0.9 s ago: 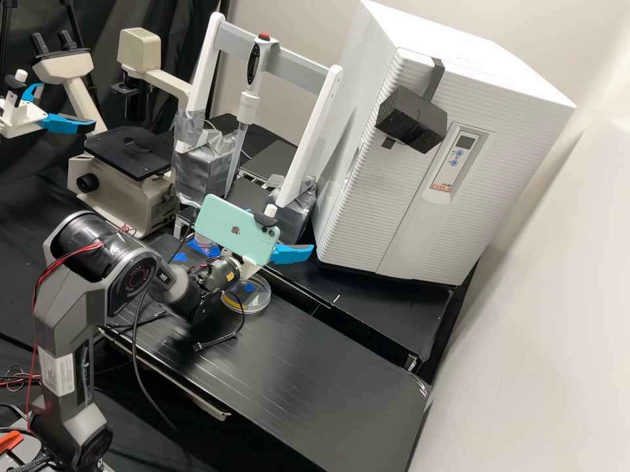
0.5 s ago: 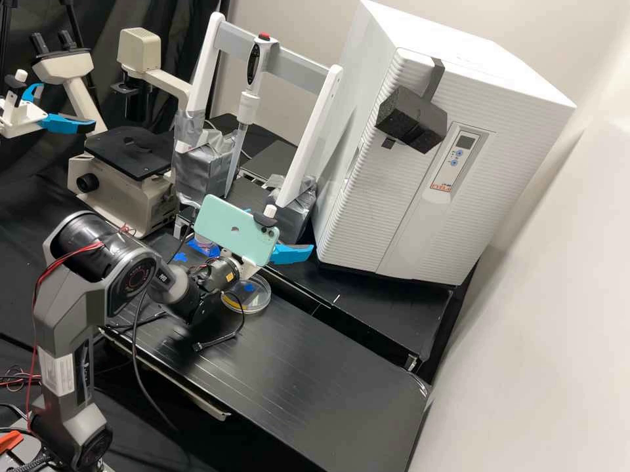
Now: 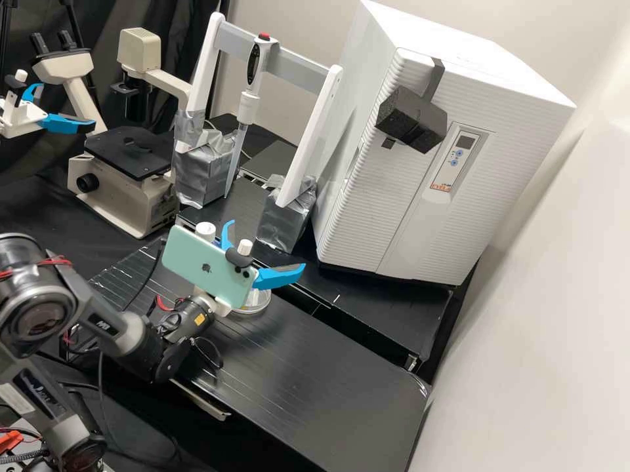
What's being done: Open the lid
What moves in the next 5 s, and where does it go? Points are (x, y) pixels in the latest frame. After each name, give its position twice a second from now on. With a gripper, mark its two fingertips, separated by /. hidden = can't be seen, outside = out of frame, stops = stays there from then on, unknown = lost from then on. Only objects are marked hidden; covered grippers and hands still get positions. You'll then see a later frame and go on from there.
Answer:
clear petri dish lid with blue tape: (245, 291) (245, 291) (245, 291) (245, 290) (245, 288) (246, 280) (274, 307) (296, 322) (300, 326) stops
robot's right gripper: (310, 270)/(261, 236) (288, 293)/(238, 260) (295, 307)/(250, 273) (290, 303)/(256, 277) (289, 296)/(255, 272) (287, 291)/(252, 267) (312, 322)/(281, 289) (337, 350)/(310, 313) (341, 355)/(313, 318) (348, 363)/(309, 311) (348, 360)/(308, 309)

